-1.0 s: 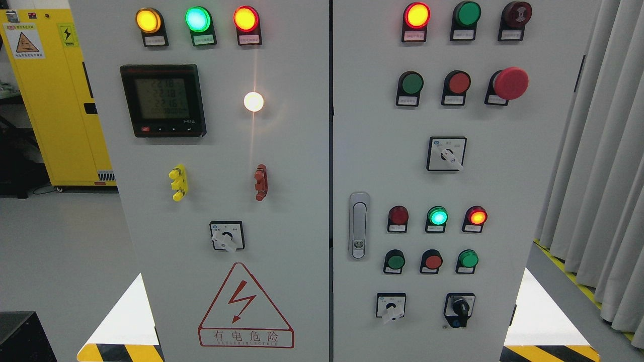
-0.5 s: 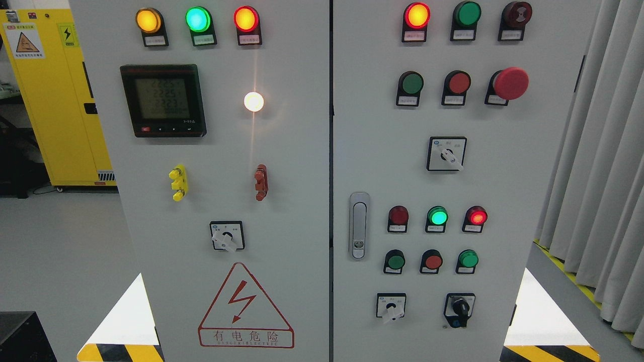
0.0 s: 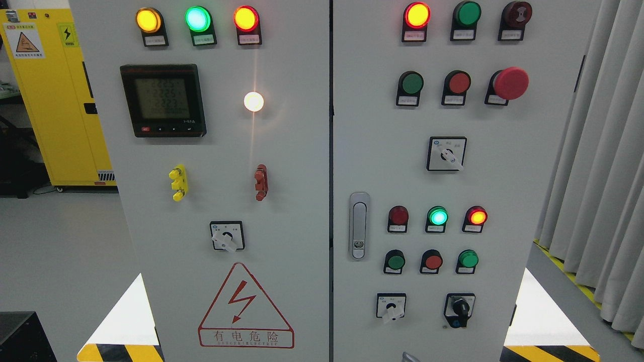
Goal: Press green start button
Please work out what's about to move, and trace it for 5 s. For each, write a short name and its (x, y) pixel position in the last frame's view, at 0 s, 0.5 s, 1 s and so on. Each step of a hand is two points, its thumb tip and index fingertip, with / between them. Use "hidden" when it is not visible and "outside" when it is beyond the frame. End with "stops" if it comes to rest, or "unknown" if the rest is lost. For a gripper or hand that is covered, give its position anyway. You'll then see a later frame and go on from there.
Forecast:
robot hand: outside (401, 361)/(399, 322) (402, 337)/(407, 282) (407, 315)/(409, 266) (403, 311)/(400, 263) (398, 309)/(397, 262) (396, 306)/(396, 261) (400, 307)/(398, 261) (391, 313)/(391, 266) (393, 320)/(396, 266) (395, 327)/(401, 266)

